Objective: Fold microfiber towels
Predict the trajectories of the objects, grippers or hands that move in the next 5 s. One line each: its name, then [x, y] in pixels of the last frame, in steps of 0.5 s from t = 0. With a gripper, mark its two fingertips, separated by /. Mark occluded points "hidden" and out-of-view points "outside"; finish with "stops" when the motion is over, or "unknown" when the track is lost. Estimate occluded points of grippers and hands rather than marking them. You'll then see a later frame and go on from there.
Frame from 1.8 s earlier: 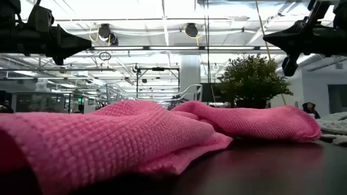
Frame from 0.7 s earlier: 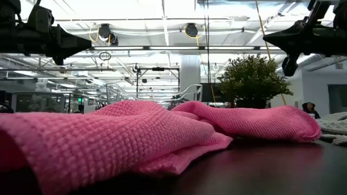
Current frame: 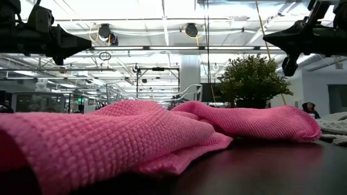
left gripper: [91, 45]/[91, 42] [91, 45]/[91, 42] [91, 45]/[91, 42] [91, 45]/[91, 42] [91, 45]/[91, 42] [91, 45]/[91, 42] [91, 45]/[91, 40] [90, 38]/[90, 33] [93, 33]/[94, 28] [98, 37]/[101, 34] [103, 67]/[105, 65]
right gripper: [264, 39]/[264, 36] [264, 39]/[264, 36] [264, 39]/[264, 36] [264, 39]/[264, 36] [264, 39]/[264, 36] [263, 39]/[264, 36] [262, 41]/[263, 38] [261, 42]/[262, 39] [247, 24]/[247, 22] [226, 3]/[226, 2] [211, 15]/[210, 14]

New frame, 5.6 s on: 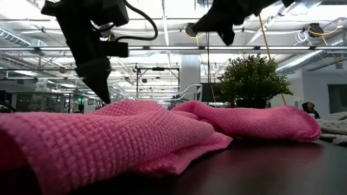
clear plastic bin: [154, 108] [155, 108] [157, 108] [158, 108] [160, 109] [161, 109] [163, 109] [165, 109] [171, 109] [175, 109] [175, 109]
left gripper: [108, 104]/[110, 102] [108, 104]/[110, 102] [108, 104]/[110, 102] [110, 104]/[112, 102] [115, 104]/[117, 102] [119, 103]/[121, 102] [120, 102]/[123, 101] [122, 101]/[124, 100] [128, 100]/[131, 99] [143, 95]/[145, 93] [148, 103]/[151, 101]
right gripper: [192, 30]/[192, 28] [188, 52]/[187, 49] [184, 73]/[182, 71] [182, 88]/[179, 86] [184, 94]/[181, 92] [185, 99]/[183, 97] [184, 98]/[182, 96] stops

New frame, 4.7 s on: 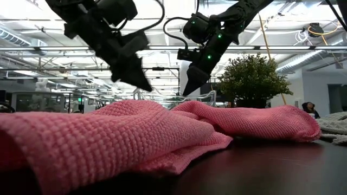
gray waffle towel with loop: hidden hidden hidden hidden hidden hidden hidden hidden hidden [27, 108] [48, 108]
left gripper: [150, 92]/[152, 90] [147, 111]/[150, 109] [144, 105]/[146, 103] [119, 85]/[122, 84] [71, 68]/[78, 64] [46, 82]/[72, 64] [20, 95]/[66, 65] [5, 103]/[60, 66] [31, 90]/[58, 72] [55, 79]/[60, 77] [77, 76]/[81, 74]
right gripper: [185, 96]/[183, 95] [184, 95]/[182, 94] [187, 73]/[185, 71] [196, 66]/[193, 64] [197, 61]/[195, 59] [197, 62]/[195, 59] [198, 62]/[195, 60] [198, 62]/[196, 60] [199, 63]/[196, 61] [199, 67]/[197, 65] [201, 83]/[197, 81]

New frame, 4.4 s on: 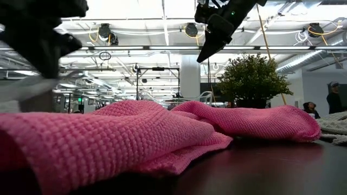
pink microfiber towel: [146, 138] [146, 138] [146, 138] [183, 136] [255, 128] [255, 128] [291, 134] [310, 126] [312, 123] stops
gray waffle towel with loop: [23, 108] [44, 108] [64, 108] [77, 107] [78, 107] [117, 98] [132, 95] [132, 95] [134, 94] [135, 94] [136, 97]
left gripper: [51, 79]/[56, 77] [72, 76]/[77, 75] [94, 74]/[97, 72] [107, 72]/[110, 70] [111, 69]/[114, 67] [133, 44]/[136, 42] [141, 36]/[144, 33] [141, 36]/[144, 33] [143, 34]/[146, 30] [144, 35]/[147, 32] [147, 42]/[150, 39]
right gripper: [199, 63]/[197, 61] [200, 80]/[197, 78] [202, 97]/[197, 95] [249, 113]/[240, 110] [291, 73]/[270, 45] [236, 96]/[221, 81] [293, 125]/[268, 106] [255, 68]/[231, 64] [180, 51]/[173, 44] [151, 46]/[147, 38] [142, 50]/[138, 42]

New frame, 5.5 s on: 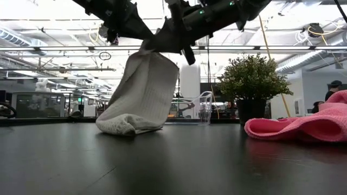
gray waffle towel with loop: [141, 95] [152, 90] [160, 89] [166, 75] [171, 61] [183, 67] [151, 81] [140, 63] [197, 35] [218, 33] [195, 81]
left gripper: [152, 40]/[155, 37] [155, 32]/[157, 29] [142, 38]/[144, 35] [116, 15]/[118, 14] [106, 0]/[108, 0] outside outside outside outside outside outside
right gripper: [146, 49]/[145, 46] [173, 29]/[171, 26] [195, 27]/[193, 23] [208, 7]/[206, 5] [209, 0]/[207, 0] outside outside outside outside outside outside

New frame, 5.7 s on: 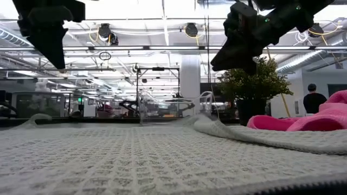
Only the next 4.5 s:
pink microfiber towel: [312, 123] [312, 123] [319, 123] [331, 123] stops
left gripper: [60, 69]/[65, 68] [58, 98]/[62, 96] [57, 116]/[61, 114] [58, 117]/[63, 115] [64, 115]/[69, 113] [68, 114]/[73, 111] [66, 115]/[70, 113] [62, 116]/[67, 114] [61, 123]/[70, 121] [61, 126]/[72, 125]
right gripper: [213, 70]/[211, 63] [245, 87]/[240, 81] [295, 103]/[287, 98] [314, 82]/[304, 72] [243, 56]/[236, 46] [214, 104]/[209, 101] [215, 113]/[208, 109] [217, 95]/[211, 89] [227, 116]/[220, 112] [233, 129]/[224, 126]

